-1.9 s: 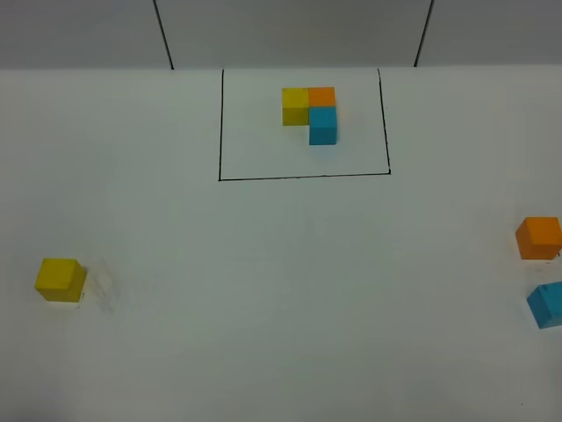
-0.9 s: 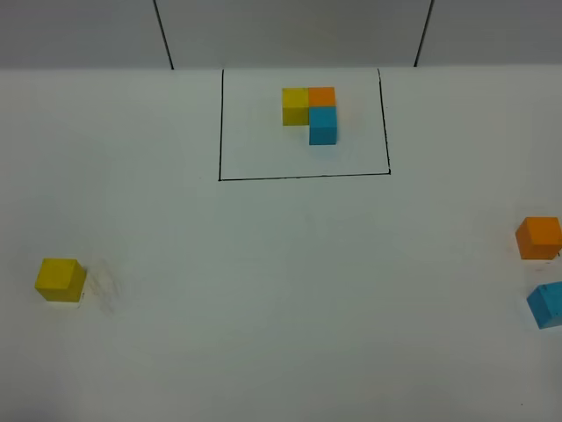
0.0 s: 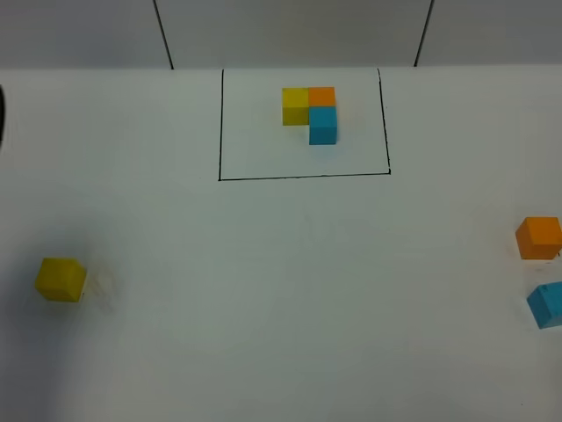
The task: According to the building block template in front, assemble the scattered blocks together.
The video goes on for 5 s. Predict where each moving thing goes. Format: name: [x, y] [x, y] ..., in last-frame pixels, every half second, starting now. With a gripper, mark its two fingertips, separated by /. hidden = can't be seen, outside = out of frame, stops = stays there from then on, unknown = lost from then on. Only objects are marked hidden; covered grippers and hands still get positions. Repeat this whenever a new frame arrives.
yellow cube: [61, 280] [61, 280] [61, 280] [61, 280] [59, 279] [105, 248] [208, 204] [272, 207] [280, 218] stops
left gripper: outside [0, 256]/[65, 254] [9, 262]/[78, 259] [20, 276]/[91, 273] [30, 283]/[85, 283] [91, 247]/[119, 258] [205, 195]/[211, 219] [273, 198]/[273, 224] [280, 200]/[280, 225] [272, 178]/[273, 204] [265, 157]/[265, 183]

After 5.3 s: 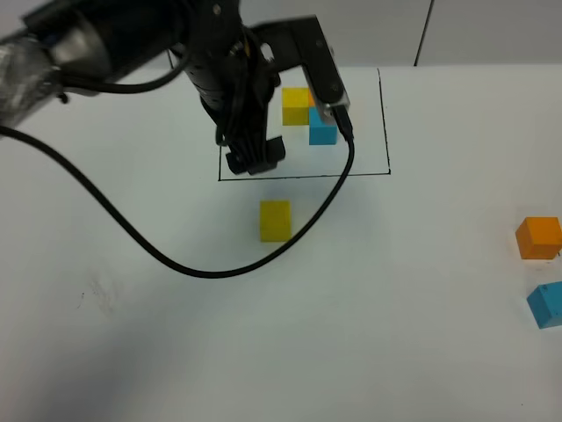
left gripper: [260, 143]/[261, 170] [116, 56]/[64, 94] outside outside outside outside outside outside outside outside outside
right gripper: outside outside outside outside outside outside outside outside outside [559, 225]/[560, 219] [529, 216]/[560, 211]

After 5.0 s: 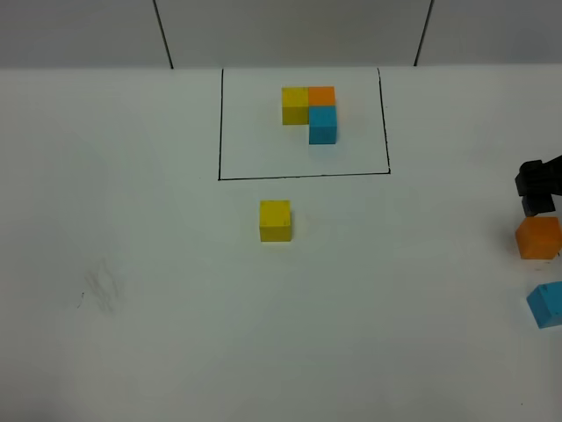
orange cube: [539, 238] [539, 238] [541, 229] [485, 212] [381, 207] [334, 207] [315, 204] [310, 211] [310, 220] [308, 220] [306, 222]
right gripper: [530, 215]/[560, 209] [516, 236]/[560, 229] [515, 241]/[560, 232] [474, 228]/[498, 210] [379, 225]/[385, 199] [333, 226]/[335, 198] [315, 223]/[316, 195] [310, 229]/[312, 202] [311, 238]/[312, 210] [309, 239]/[311, 212] [307, 241]/[309, 213]

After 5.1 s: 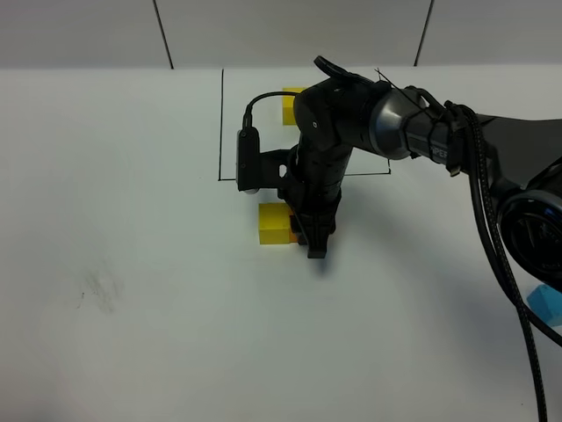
blue cube: [551, 305] [551, 305] [551, 305] [551, 305] [551, 305] [551, 305] [548, 295] [520, 260] [429, 260] [382, 262] [335, 265]
right gripper: [306, 241]/[308, 214] [323, 232]/[323, 192] [439, 195]/[449, 173] [531, 245]/[560, 234] [527, 296]/[560, 286] [522, 313]/[560, 303] [533, 302]/[560, 294] [503, 267]/[541, 264] [411, 265]/[450, 267] [364, 268]/[402, 267] [316, 270]/[355, 268]

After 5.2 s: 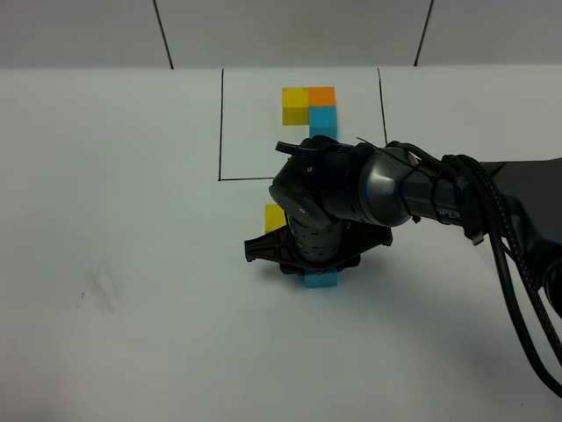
blue cube: [321, 266] [313, 256] [312, 251] stops
right gripper: [301, 271]/[340, 268] [293, 262]/[332, 259] [292, 258]/[331, 256] [292, 257]/[331, 255] [291, 256]/[332, 255] [278, 259]/[352, 250] [279, 221]/[390, 178] [494, 56]/[541, 21] outside outside outside

